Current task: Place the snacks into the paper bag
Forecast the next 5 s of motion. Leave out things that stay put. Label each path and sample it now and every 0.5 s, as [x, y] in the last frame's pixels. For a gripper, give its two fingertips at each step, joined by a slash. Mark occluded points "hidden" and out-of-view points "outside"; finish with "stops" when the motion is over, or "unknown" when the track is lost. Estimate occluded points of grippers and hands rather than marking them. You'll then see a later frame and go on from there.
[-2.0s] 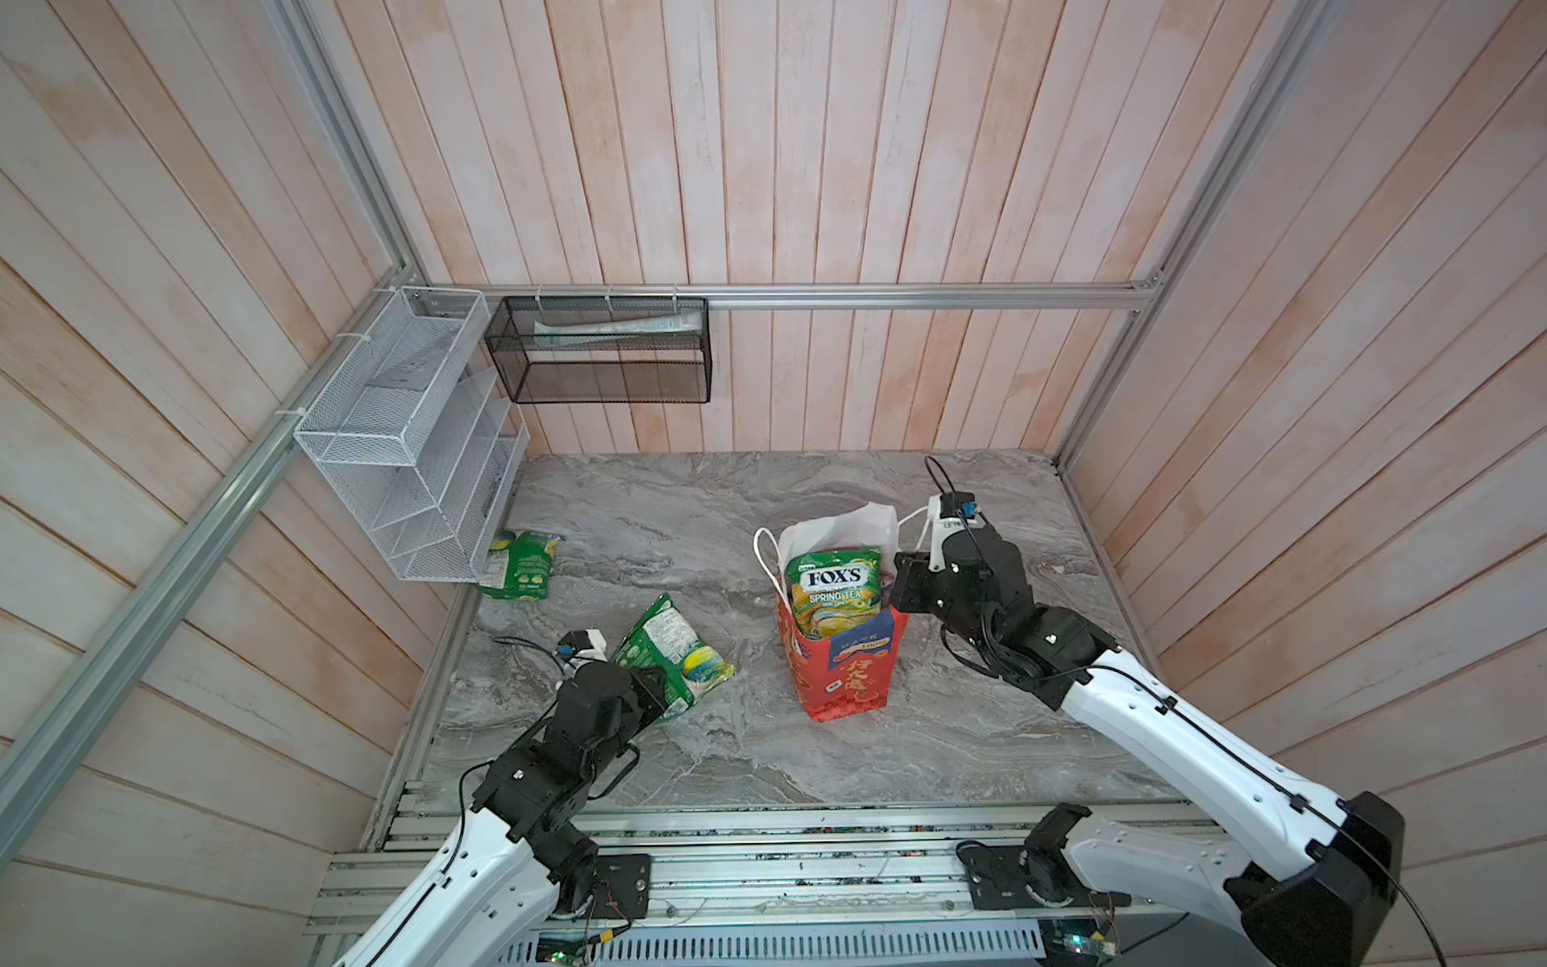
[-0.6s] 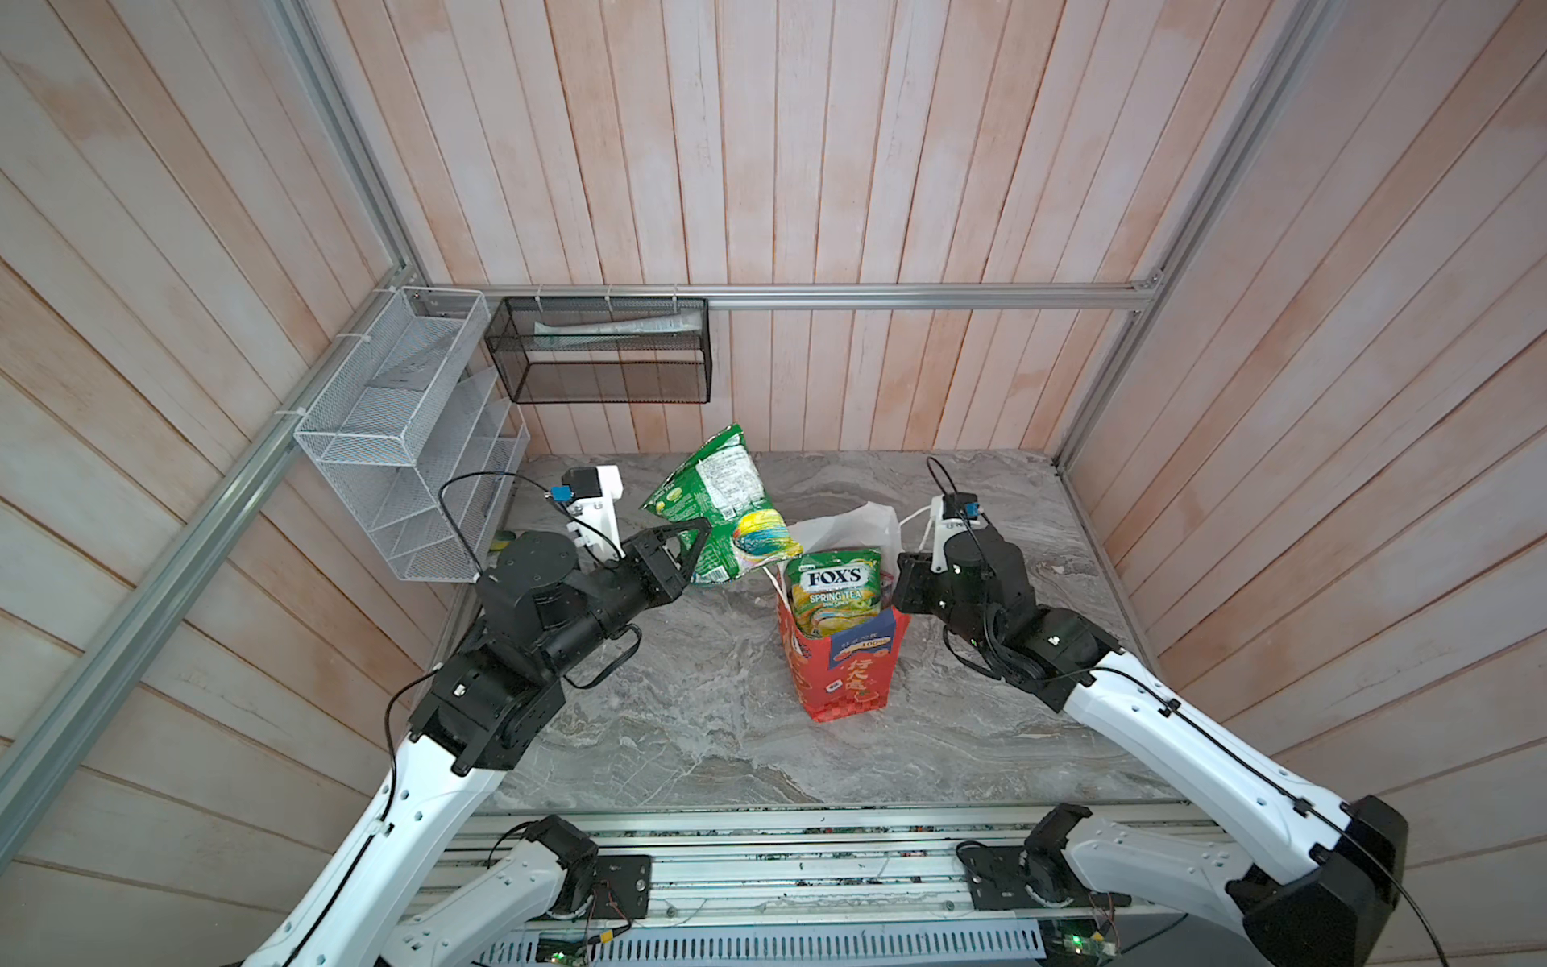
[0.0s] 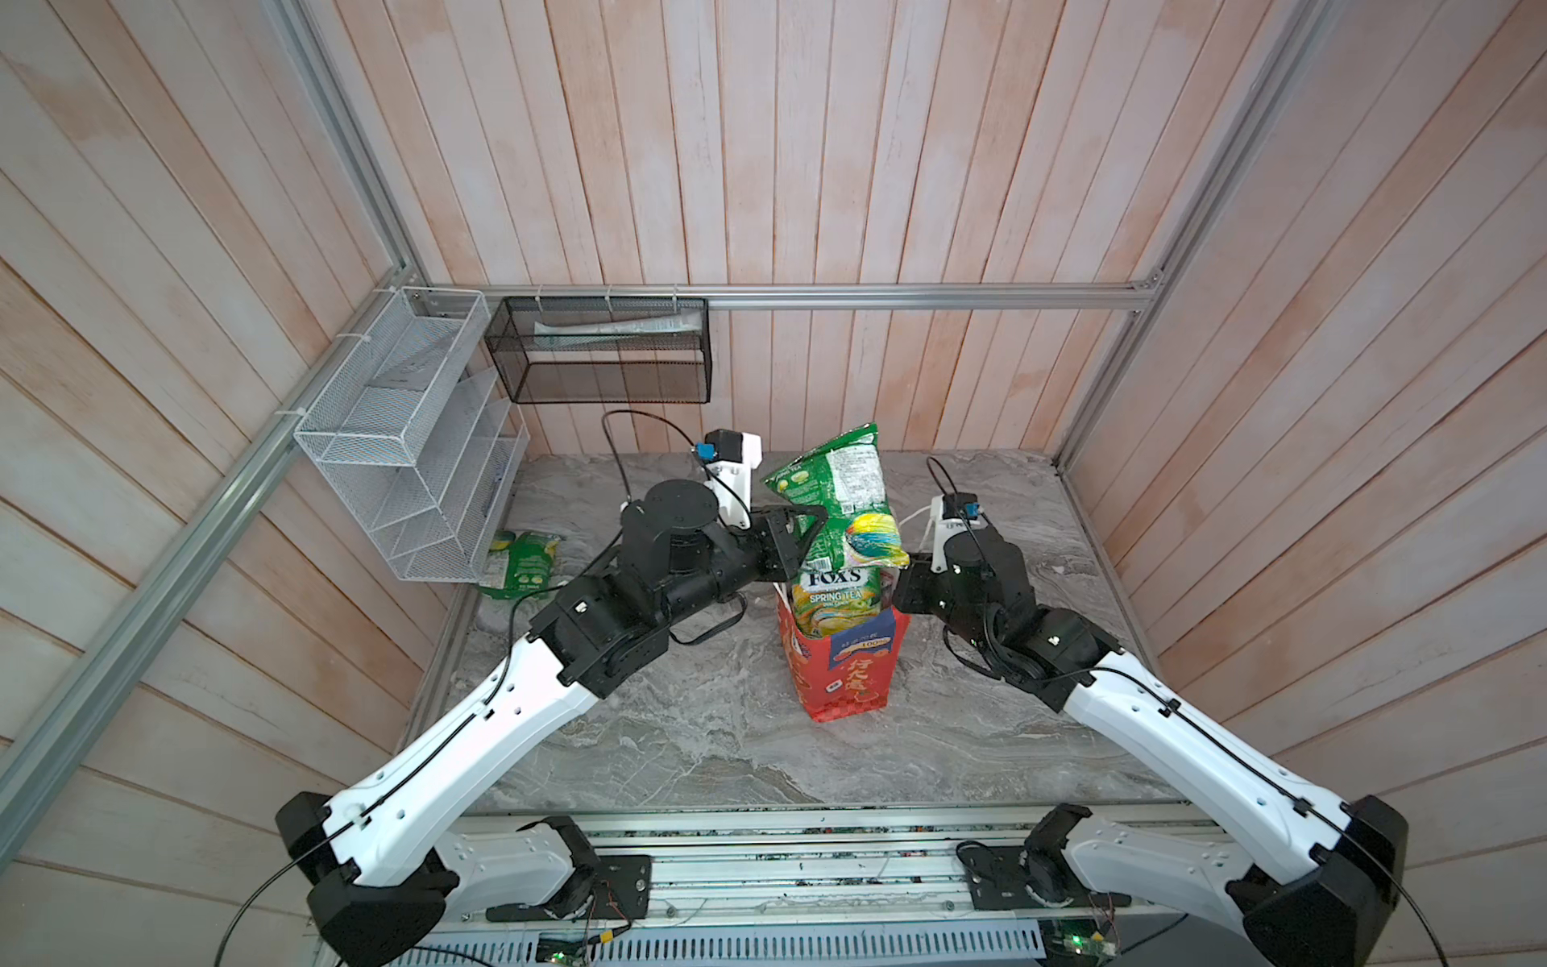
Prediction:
green and yellow snack packet: [836, 503] [850, 520] [845, 541] [838, 563] [837, 583] [836, 600] stops
robot's left gripper: [814, 513]/[824, 512] [829, 529]/[839, 529] [827, 546]/[838, 546] [819, 568]/[830, 568] [820, 578]/[853, 581] [796, 556]/[846, 562] [677, 598]/[738, 597] [611, 633]/[672, 617] [612, 636]/[678, 615] [606, 639]/[665, 619] [570, 635]/[609, 594]

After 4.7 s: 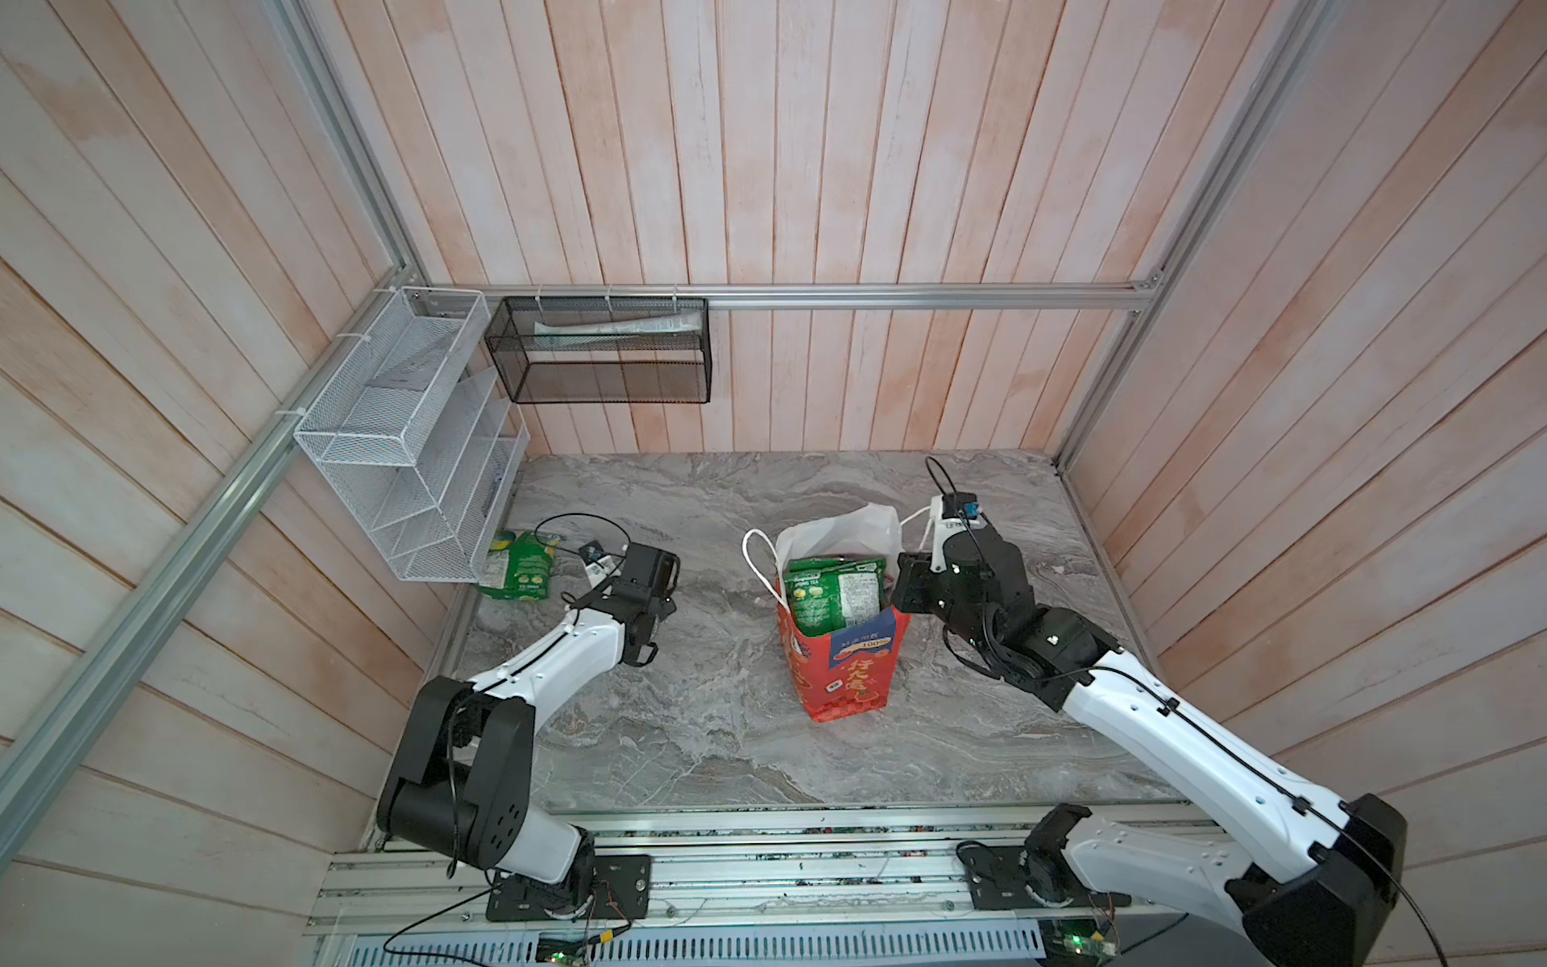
green and yellow snack packet: [520, 566] [520, 566] [520, 566] [520, 566] [522, 567] [541, 572] [572, 580] [623, 550] [674, 466] [830, 492] [839, 539]
robot's left gripper: [593, 625]/[646, 595] [551, 637]/[578, 594] [532, 636]/[540, 601] [532, 613]/[535, 584] [531, 603]/[531, 594] [543, 612]/[543, 611] [566, 561]/[567, 560] [594, 519]/[594, 518] [677, 433]/[678, 432] [848, 456]/[849, 455] [857, 513]/[859, 513]

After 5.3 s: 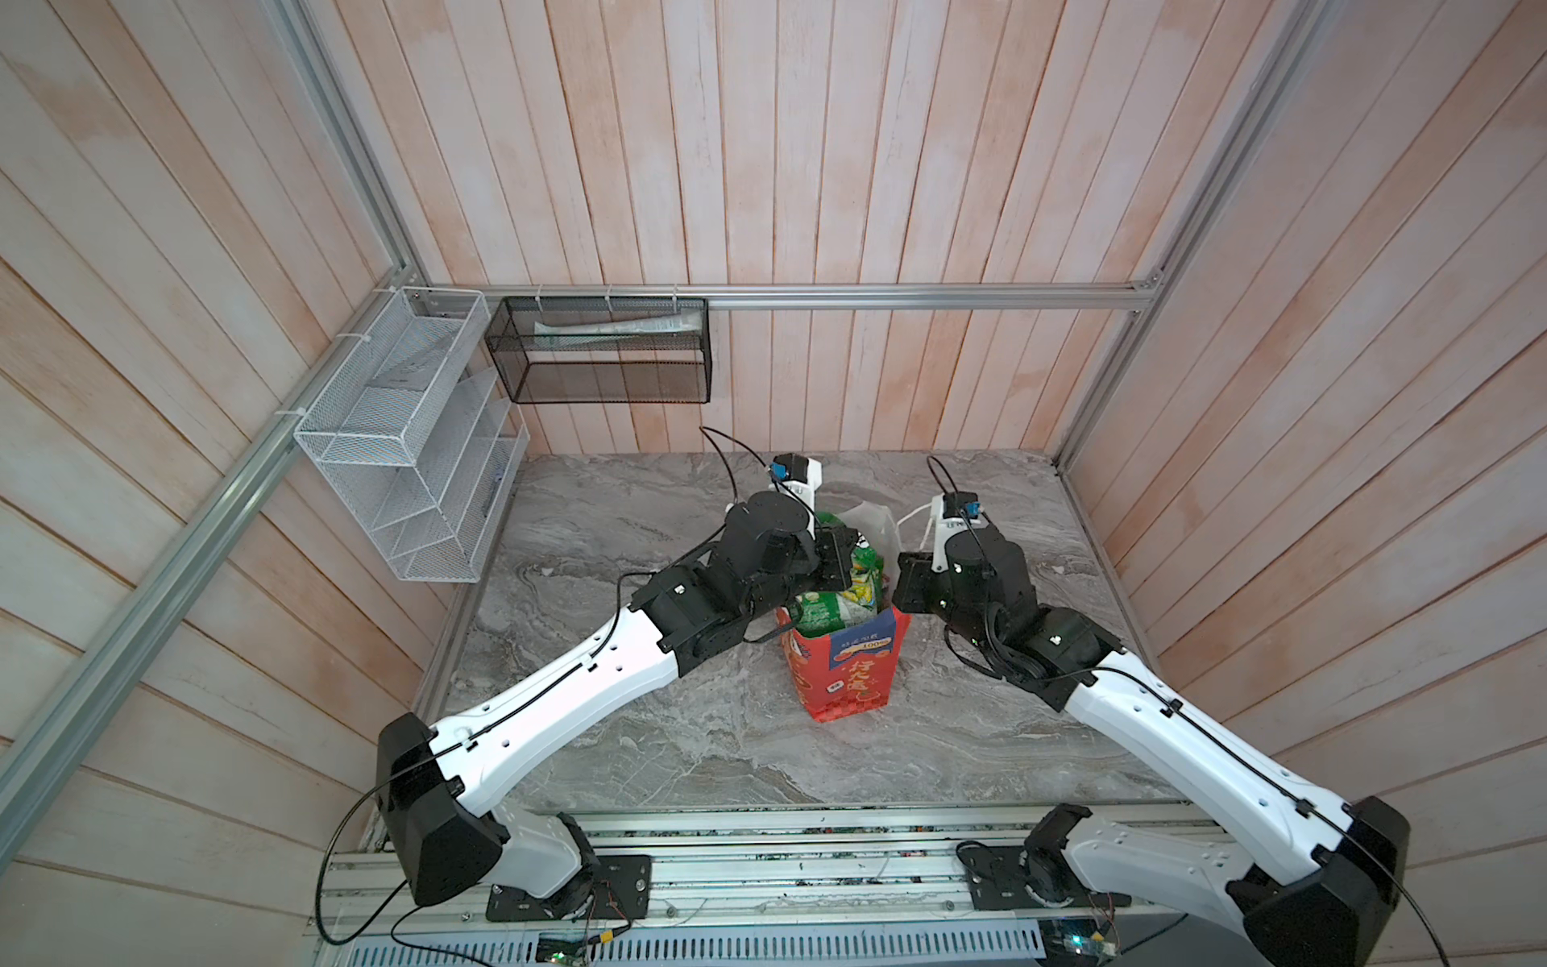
green and yellow snack packet: [841, 561] [845, 575] [845, 580] [844, 582] hidden hidden [844, 595] [838, 595] [832, 584] [833, 560] [839, 549]
robot's left gripper: [856, 535]/[857, 535] [880, 551]/[881, 551] [865, 575]/[873, 574] [842, 557]/[877, 558] [849, 569]/[886, 573] [863, 551]/[905, 555] [801, 597]/[850, 618] [804, 628]/[853, 656] [835, 597]/[880, 616] [840, 551]/[884, 563] [834, 570]/[878, 583]

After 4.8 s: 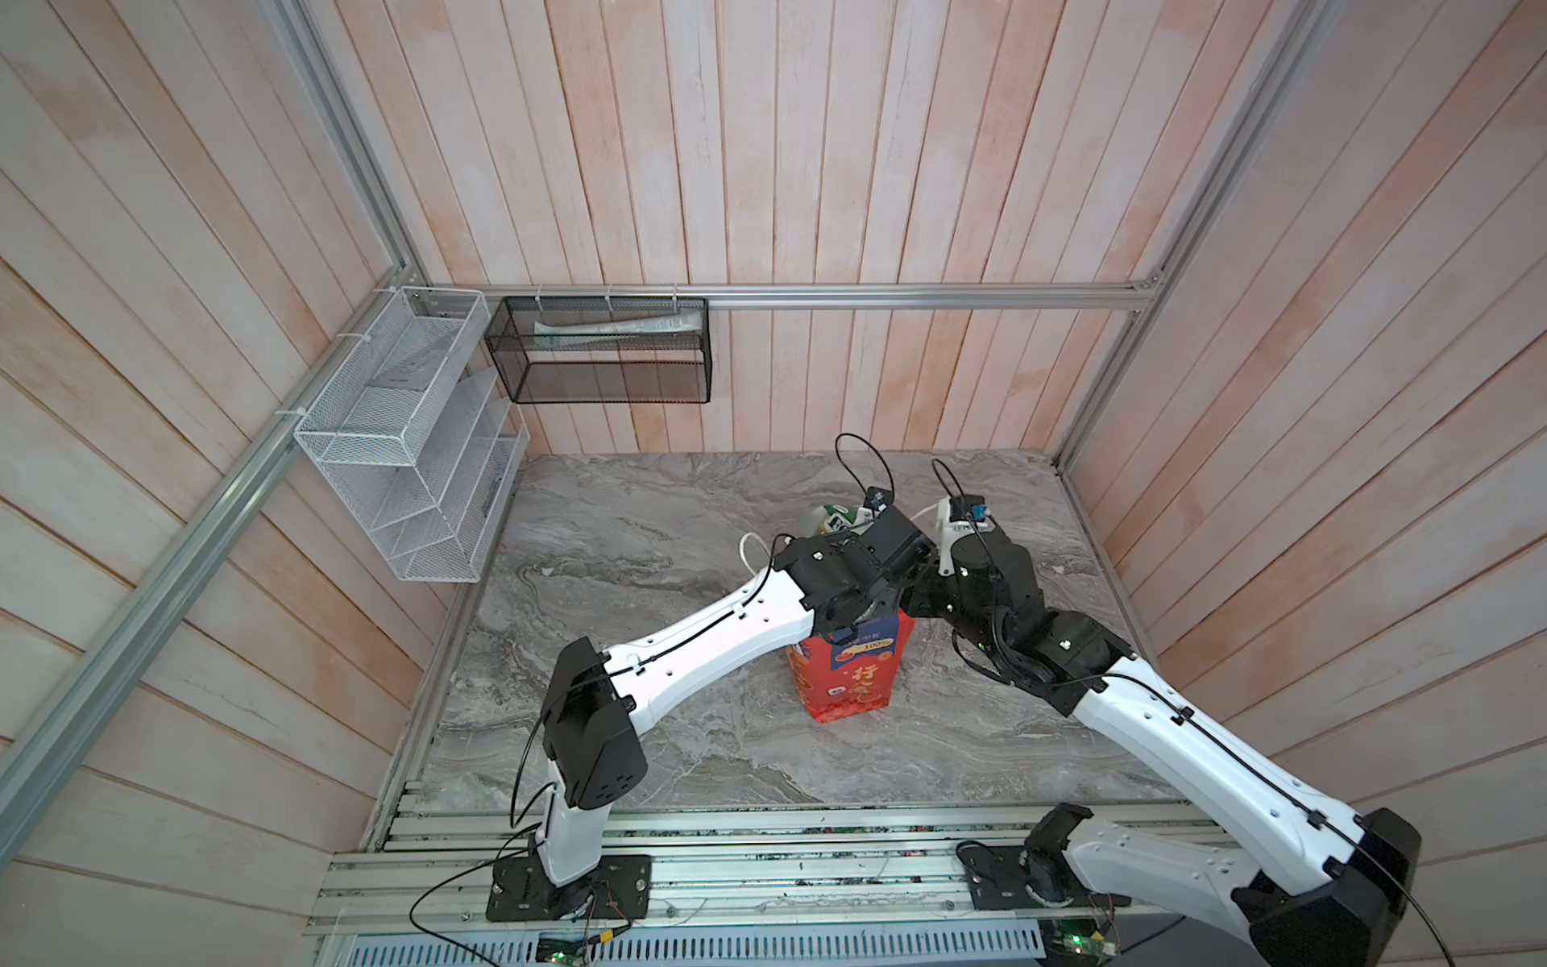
green and yellow snack packet: [839, 549] hidden hidden hidden hidden hidden [839, 600] hidden hidden [835, 601] [832, 600]
robot's left gripper: [840, 565]/[884, 578] [845, 566]/[851, 568] [846, 559]/[851, 560] [842, 587]/[847, 589] [846, 587]/[850, 588] [828, 583]/[857, 592] [858, 550]/[887, 557] [848, 565]/[869, 571] [835, 586]/[860, 593] [789, 554]/[841, 565] [742, 591]/[797, 595]

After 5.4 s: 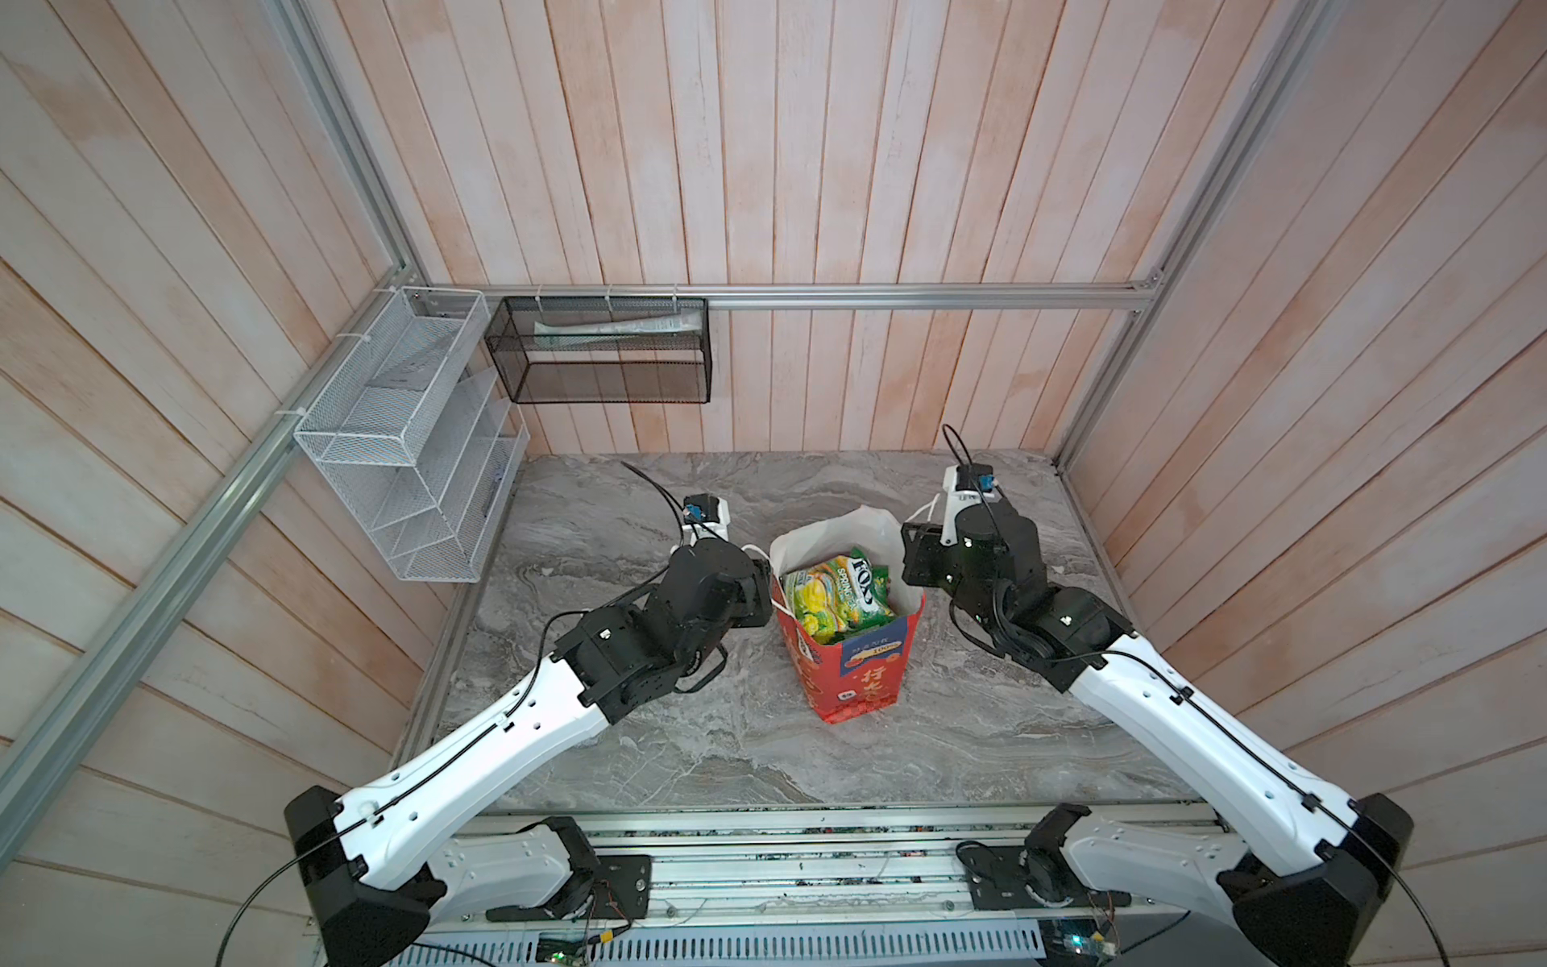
green and yellow snack packet: [858, 602] [863, 595] [848, 580] [824, 546] [822, 567] stops
green and yellow snack packet: [832, 600] [839, 590] [824, 578] [796, 543] [793, 564] stops
red paper bag with white handles: [848, 614] [851, 604] [836, 587] [812, 549] [805, 575] [805, 587] stops
robot's left gripper: [731, 568]/[769, 566] [794, 526]/[796, 526] [769, 518]/[771, 518] [750, 461]/[751, 461] [741, 504]/[742, 504] [735, 502]/[761, 496] [678, 491]/[739, 477] [557, 596]/[614, 560] [545, 651]/[606, 615] [538, 633]/[602, 605] [539, 638]/[602, 616]
robot's right gripper: [903, 527]/[920, 529] [902, 512]/[903, 512] [900, 505]/[901, 505] [871, 463]/[872, 463] [867, 511]/[868, 511] [857, 495]/[888, 500] [899, 474]/[954, 488] [999, 526]/[1060, 550] [985, 565]/[1047, 586] [990, 572]/[1053, 589] [995, 599]/[1059, 613]

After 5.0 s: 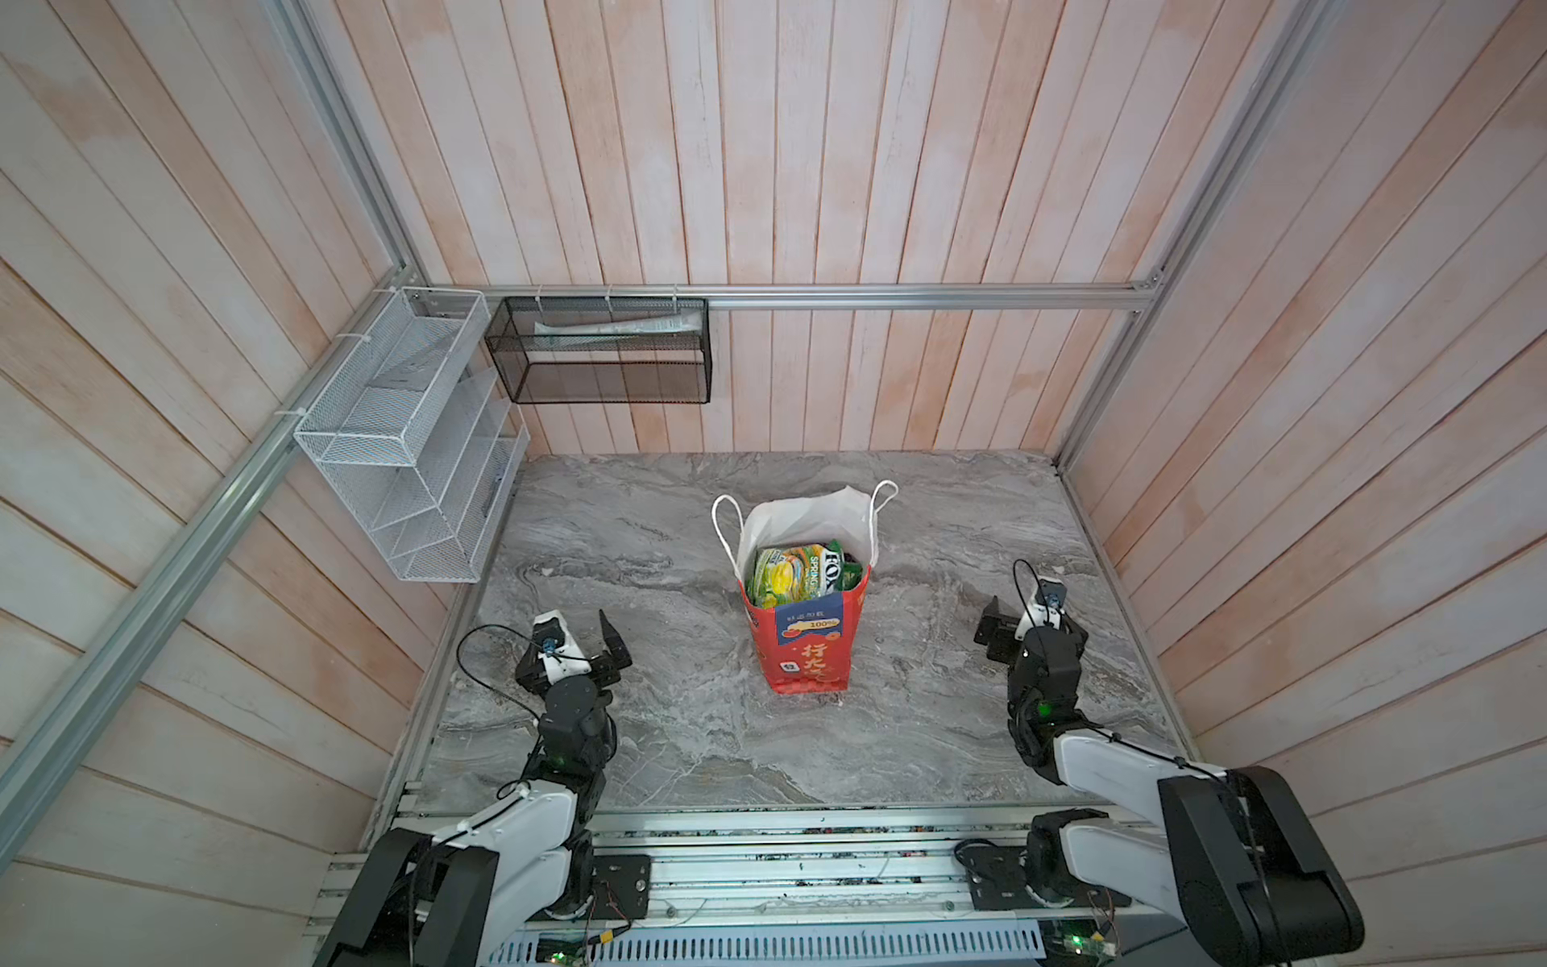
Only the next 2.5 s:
robot's left gripper: [539, 636]/[602, 613] [565, 605]/[627, 595] [544, 605]/[606, 591] [553, 586]/[614, 575] stops
robot's right gripper: [995, 600]/[1059, 614] [994, 588]/[1058, 599] [1003, 588]/[1068, 600] [1010, 590]/[1072, 602] [986, 577]/[1043, 579] [978, 583]/[1036, 584]

